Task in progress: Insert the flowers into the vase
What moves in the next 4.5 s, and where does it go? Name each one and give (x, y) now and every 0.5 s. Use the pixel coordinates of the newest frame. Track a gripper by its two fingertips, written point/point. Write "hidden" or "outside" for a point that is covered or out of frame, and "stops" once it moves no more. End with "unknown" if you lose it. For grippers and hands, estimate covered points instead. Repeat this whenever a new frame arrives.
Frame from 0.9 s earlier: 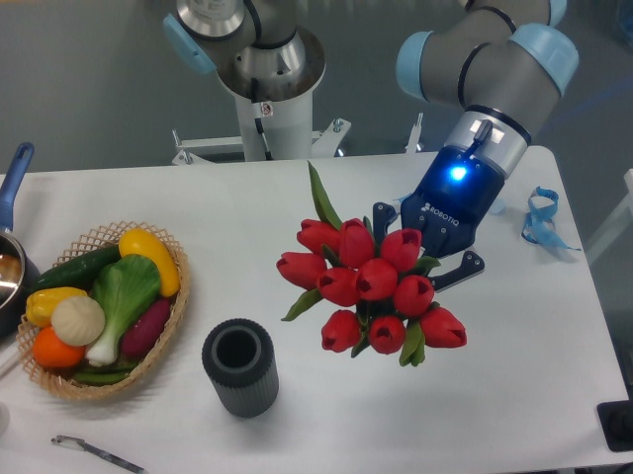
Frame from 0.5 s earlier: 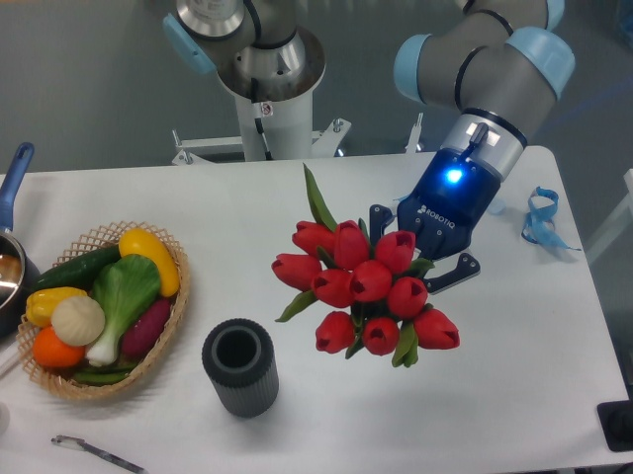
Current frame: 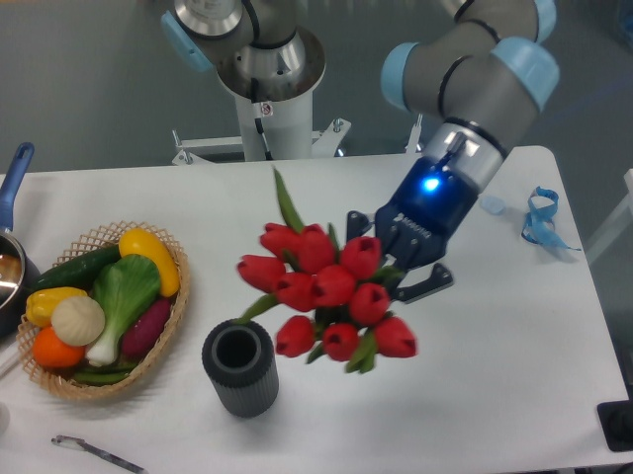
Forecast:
red tulip bouquet: (326, 289) (274, 243) (224, 243) (207, 270) (204, 282) (202, 295) (206, 314) (228, 326) (206, 324) (206, 326)
gripper: (368, 320)/(351, 308) (296, 307)/(282, 291) (243, 308)/(231, 291) (226, 324)/(215, 307) (224, 341)/(214, 324) (222, 342)/(213, 326) (228, 352)/(218, 335) (253, 360)/(232, 329) (300, 358)/(262, 309) (405, 319)/(357, 285)

